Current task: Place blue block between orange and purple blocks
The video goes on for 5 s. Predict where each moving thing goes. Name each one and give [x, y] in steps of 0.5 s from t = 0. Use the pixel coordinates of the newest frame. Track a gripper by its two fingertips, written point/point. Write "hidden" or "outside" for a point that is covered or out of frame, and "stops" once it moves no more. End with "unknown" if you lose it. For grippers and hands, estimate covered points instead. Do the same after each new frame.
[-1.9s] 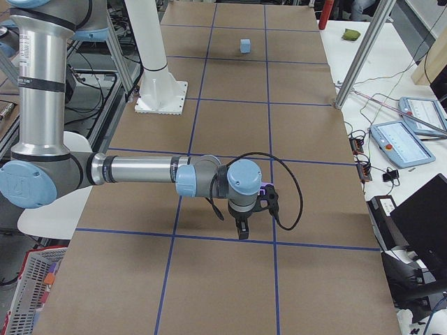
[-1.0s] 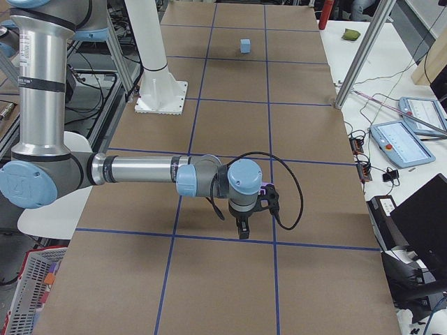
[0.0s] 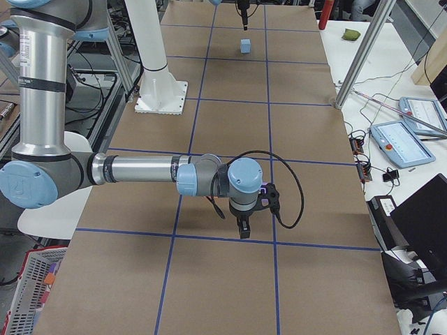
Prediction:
robot's left gripper: [246, 22]/[247, 29] [245, 32]/[245, 40] [247, 37]/[247, 45] [246, 41]/[247, 49] [245, 42]/[245, 47] [246, 42]/[246, 47] [248, 64]/[249, 70] [247, 88]/[247, 94] [245, 96]/[244, 102] [245, 93]/[245, 102] [245, 80]/[245, 88]
robot's right gripper: [239, 207]/[243, 232] [239, 208]/[243, 233] [239, 208]/[243, 233] [239, 208]/[243, 233] [239, 207]/[244, 232] [241, 201]/[247, 226] [247, 195]/[251, 220] [265, 166]/[267, 189] [268, 133]/[268, 154] [265, 119]/[265, 138] [264, 105]/[264, 123]

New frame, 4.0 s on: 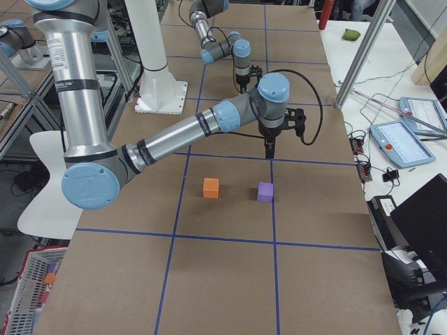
light blue block: hidden hidden hidden [244, 98] [244, 98] [244, 98] [246, 96] [249, 93] [252, 90] [254, 103] [254, 131]
robot's left gripper: [245, 95]/[244, 102] [245, 93]/[245, 102] [245, 81]/[245, 90] [254, 53]/[254, 62] [262, 30]/[260, 38] [267, 13]/[263, 22] [269, 6]/[265, 15] outside/[265, 6] outside outside outside
robot's right gripper: [268, 135]/[269, 156] [265, 119]/[265, 139] [264, 107]/[264, 125] [254, 83]/[253, 98] [247, 76]/[246, 88] [244, 86]/[244, 97] [243, 93]/[243, 103] [243, 95]/[243, 102] [247, 90]/[247, 97] [259, 88]/[259, 96] [261, 125]/[263, 134]

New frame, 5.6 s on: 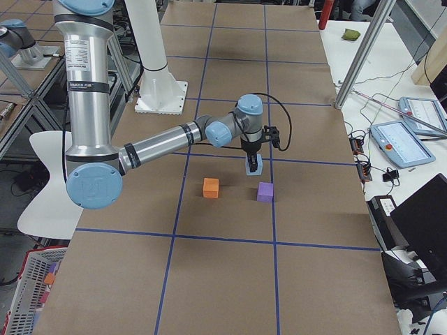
light blue block: [254, 165] [248, 175] [243, 185] [239, 189] [237, 190] [237, 190] [237, 190] [237, 190] hidden hidden hidden
robot's right gripper: [251, 162]/[253, 172] [247, 178]/[247, 189] [242, 183]/[242, 193] [237, 183]/[237, 193] [236, 186]/[236, 196] [236, 181]/[236, 197] [239, 171]/[239, 189] [248, 167]/[252, 186] [245, 185]/[251, 207] [231, 208]/[235, 233] [229, 211]/[232, 236]

